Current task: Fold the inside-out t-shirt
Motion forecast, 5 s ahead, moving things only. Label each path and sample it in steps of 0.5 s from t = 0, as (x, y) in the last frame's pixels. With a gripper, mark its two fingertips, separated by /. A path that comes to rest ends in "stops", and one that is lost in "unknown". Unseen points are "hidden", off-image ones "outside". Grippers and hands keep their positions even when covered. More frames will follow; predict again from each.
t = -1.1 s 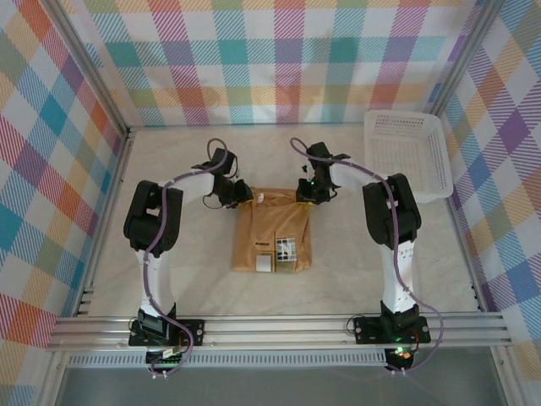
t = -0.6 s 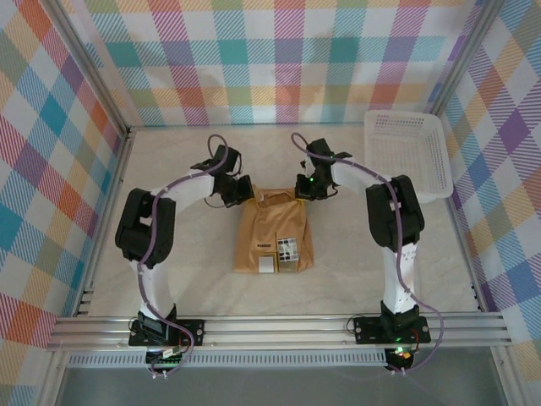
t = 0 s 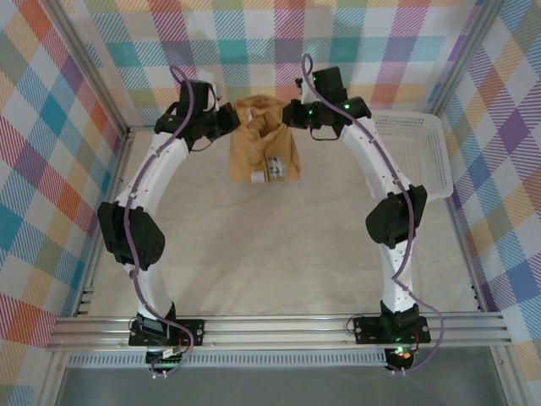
tan t-shirt: (264, 140) (257, 216) (254, 218) (252, 213) (251, 210) (253, 207) (254, 204) (244, 182) (238, 174) (232, 166) (218, 159)
robot's left gripper: (238, 122)/(238, 122) (230, 223)/(231, 223) (224, 214)/(224, 214) (224, 205)/(224, 205) (221, 203)/(224, 201) (216, 192)/(227, 185) (232, 196)/(241, 189) (215, 171)/(225, 164) (241, 165)/(255, 155) (233, 166)/(246, 157) (222, 160)/(235, 151)
robot's right gripper: (283, 118)/(283, 118) (284, 217)/(285, 217) (276, 203)/(276, 203) (281, 199)/(281, 199) (279, 195)/(287, 197) (266, 196)/(271, 199) (274, 200)/(278, 204) (255, 166)/(262, 172) (280, 160)/(296, 167) (308, 195)/(325, 201) (311, 193)/(328, 200)

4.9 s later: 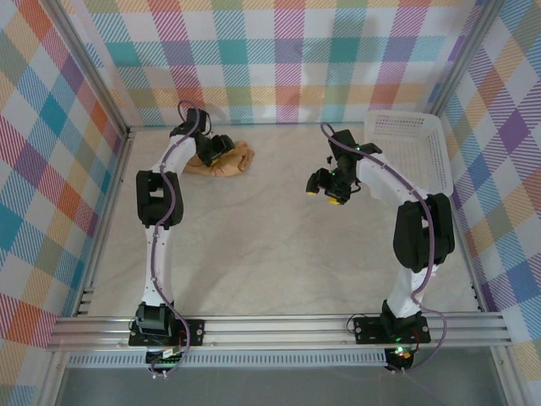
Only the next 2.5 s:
robot's left gripper: (220, 159)/(233, 150) (237, 160)/(251, 152) (224, 159)/(249, 151) (183, 192)/(213, 192) (174, 207)/(204, 208) (168, 205)/(197, 202)
robot's right gripper: (311, 193)/(328, 200) (313, 191)/(331, 197) (335, 183)/(365, 182) (363, 198)/(393, 199) (360, 195)/(389, 197) (360, 195)/(388, 196)

